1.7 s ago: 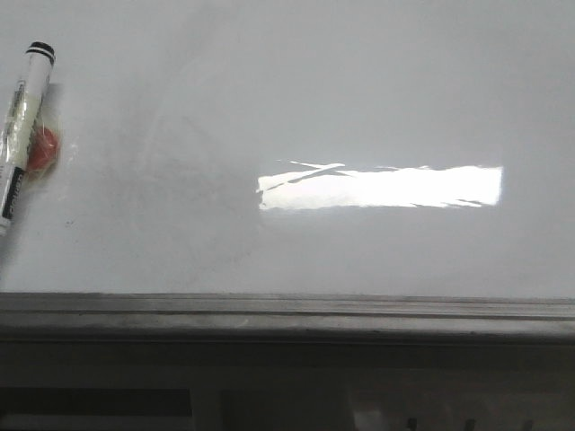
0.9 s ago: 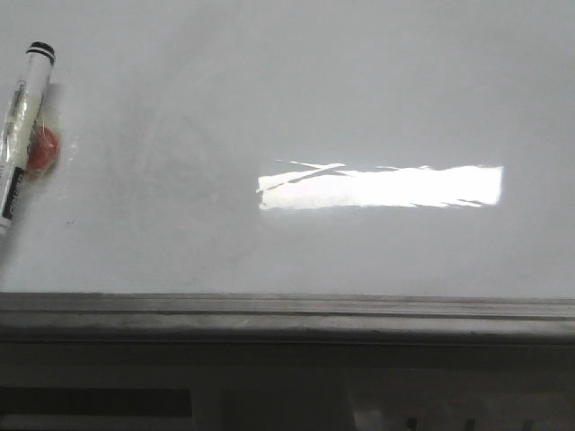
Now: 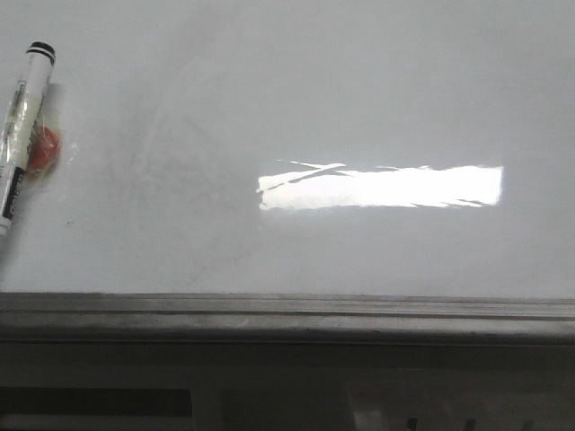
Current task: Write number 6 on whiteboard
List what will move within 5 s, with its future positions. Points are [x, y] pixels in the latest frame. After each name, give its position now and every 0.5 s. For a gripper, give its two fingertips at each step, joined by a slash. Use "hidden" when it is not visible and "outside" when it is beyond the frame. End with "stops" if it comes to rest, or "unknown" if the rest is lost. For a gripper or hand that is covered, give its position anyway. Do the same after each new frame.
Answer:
white marker with taped red magnet: [19, 151] [19, 151] [19, 151] [19, 151] [19, 151] [19, 151] [19, 151] [19, 151] [21, 151] [38, 145] [93, 128]
left gripper: outside outside outside outside outside outside outside outside [57, 176]/[4, 180] [50, 181]/[21, 170] [102, 168]/[73, 147]

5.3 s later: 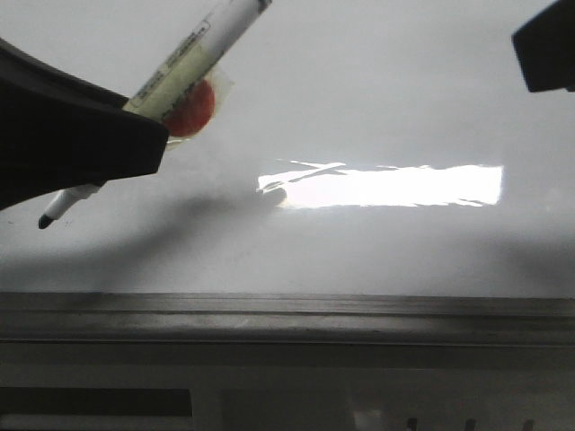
white marker with taped red magnet: [158, 105] [193, 88] [212, 86] [231, 81] [278, 73] [242, 22] [224, 111] [209, 47] [138, 28] [154, 112] [162, 129]
left gripper: [163, 150]/[133, 119] [197, 146]/[168, 102] [222, 152]/[191, 99] [223, 154]/[190, 101] outside outside outside outside outside [122, 226]/[94, 151] [153, 214]/[125, 163]
right gripper: [521, 63]/[564, 66] [328, 17]/[392, 31] [256, 17]/[322, 32] [270, 10]/[314, 26] [308, 7]/[346, 25] [270, 2]/[304, 7] [238, 54]/[274, 70] [220, 0]/[254, 3] [148, 0]/[187, 0] [155, 36]/[203, 48] [160, 58]/[212, 67]

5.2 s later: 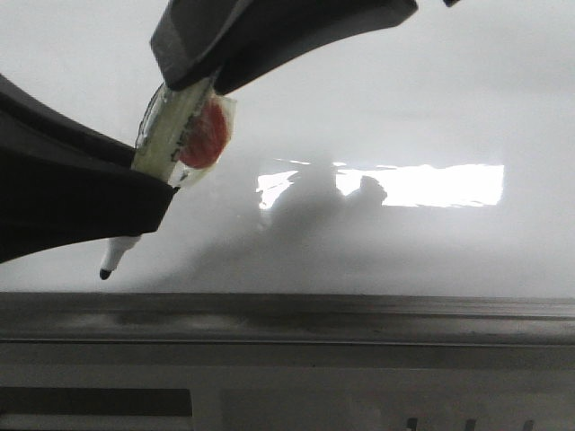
white marker with taped red magnet: [165, 136] [108, 127] [51, 119] [49, 143] [56, 148] stops
left gripper: [165, 209]/[137, 168] [115, 180]/[83, 163] [66, 152]/[29, 157] [65, 168]/[26, 178] [77, 152]/[28, 178] [70, 122]/[15, 157] outside outside outside outside outside
right gripper: [163, 66]/[216, 75] [136, 40]/[226, 57] [110, 13]/[237, 39] [112, 11]/[239, 38] [115, 12]/[236, 37] [135, 15]/[226, 33] outside outside outside outside outside

